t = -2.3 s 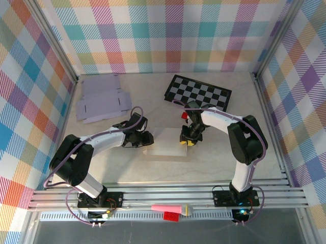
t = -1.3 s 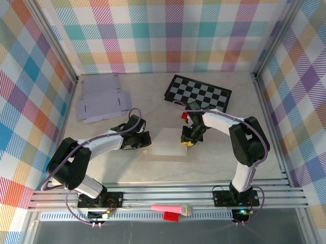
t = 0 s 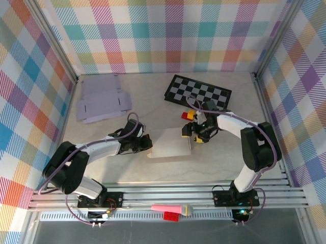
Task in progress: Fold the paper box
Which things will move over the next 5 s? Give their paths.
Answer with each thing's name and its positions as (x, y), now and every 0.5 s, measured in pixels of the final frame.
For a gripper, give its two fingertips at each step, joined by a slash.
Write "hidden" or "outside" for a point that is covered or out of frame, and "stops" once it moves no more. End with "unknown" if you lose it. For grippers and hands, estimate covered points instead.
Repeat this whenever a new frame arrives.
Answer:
pale pink paper box: (169, 145) (168, 144) (167, 144) (167, 143) (167, 141) (168, 139) (172, 140) (175, 142) (176, 143) (176, 143) (173, 143)
robot's left gripper: (151, 145)/(151, 145) (148, 146)/(148, 146) (148, 146)/(148, 146) (148, 147)/(148, 147) (147, 147)/(147, 146) (142, 134)/(147, 134) (153, 141)/(158, 150) (156, 142)/(159, 153) (161, 141)/(163, 150) (165, 142)/(166, 147) (162, 142)/(163, 147)
robot's right gripper: (183, 136)/(194, 140) (180, 136)/(190, 141) (180, 138)/(189, 143) (177, 137)/(184, 142) (174, 136)/(178, 139) (176, 134)/(178, 137) (182, 136)/(184, 141) (184, 138)/(186, 144) (185, 140)/(187, 146) (191, 138)/(195, 150) (205, 118)/(211, 124)

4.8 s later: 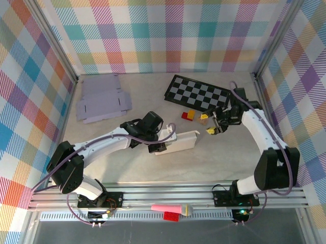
pale pink paper box: (175, 142) (171, 144) (169, 144) stops
robot's left gripper: (164, 142)/(165, 146) (159, 142)/(159, 147) (157, 142)/(158, 147) (157, 142)/(158, 147) (157, 142)/(158, 147) (157, 142)/(158, 147) (157, 142)/(158, 147) (158, 142)/(159, 147) (158, 142)/(159, 146) (158, 137)/(160, 144) (155, 132)/(160, 141)
robot's right gripper: (202, 119)/(206, 129) (197, 127)/(204, 128) (190, 132)/(198, 130) (187, 132)/(192, 131) (188, 133)/(192, 132) (189, 133)/(192, 133) (190, 134)/(191, 133) stops

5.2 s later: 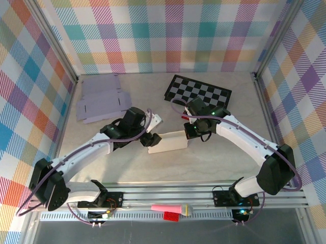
robot's left gripper: (152, 128)/(159, 137) (138, 130)/(145, 134) (139, 133)/(146, 136) (142, 135)/(145, 136) (142, 136)/(144, 137) (143, 136)/(143, 136) (145, 138)/(145, 138) (146, 140)/(146, 140) (148, 141)/(148, 141) stops

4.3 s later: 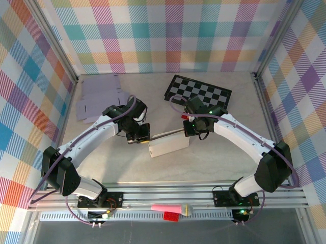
pale pink paper box: (169, 143) (170, 143) (170, 143) (170, 144) (171, 144) (172, 145) (173, 145) (175, 148) (177, 149) stops
robot's left gripper: (148, 141)/(148, 141) (149, 142)/(149, 142) (150, 142)/(150, 142) (151, 144)/(151, 144) (152, 146)/(152, 146) (153, 148)/(153, 148) (153, 148)/(153, 148) (154, 147)/(154, 147) (157, 145)/(157, 145) (158, 147)/(158, 147) (159, 150)/(159, 150)
robot's right gripper: (189, 131)/(189, 131) (189, 131)/(189, 131) (189, 131)/(190, 131) (190, 130)/(190, 130) (190, 130)/(190, 130) (190, 130)/(191, 130) (191, 132)/(191, 131) (192, 137)/(196, 136) (191, 138)/(198, 140) (187, 132)/(199, 143) (184, 135)/(191, 151)

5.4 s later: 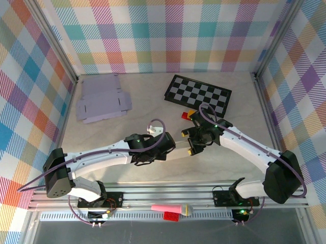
robot's left gripper: (159, 150)/(159, 150) (159, 149)/(159, 149) (159, 150)/(159, 150) (151, 148)/(160, 147) (151, 150)/(156, 145) (156, 149)/(160, 146) (156, 151)/(158, 148) (156, 153)/(159, 150) (152, 152)/(157, 148) (154, 149)/(156, 146) (154, 150)/(156, 147)

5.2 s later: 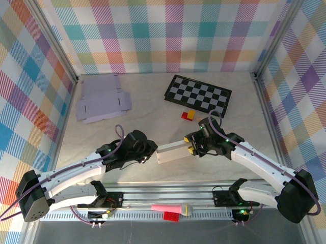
robot's right gripper: (186, 141)/(189, 148) (186, 141)/(188, 148) (186, 140)/(189, 148) (186, 140)/(189, 148) (186, 141)/(189, 148) (187, 140)/(193, 151) (200, 138)/(205, 147) (199, 143)/(204, 151) (200, 141)/(205, 148) (200, 143)/(205, 150) (200, 139)/(206, 147)

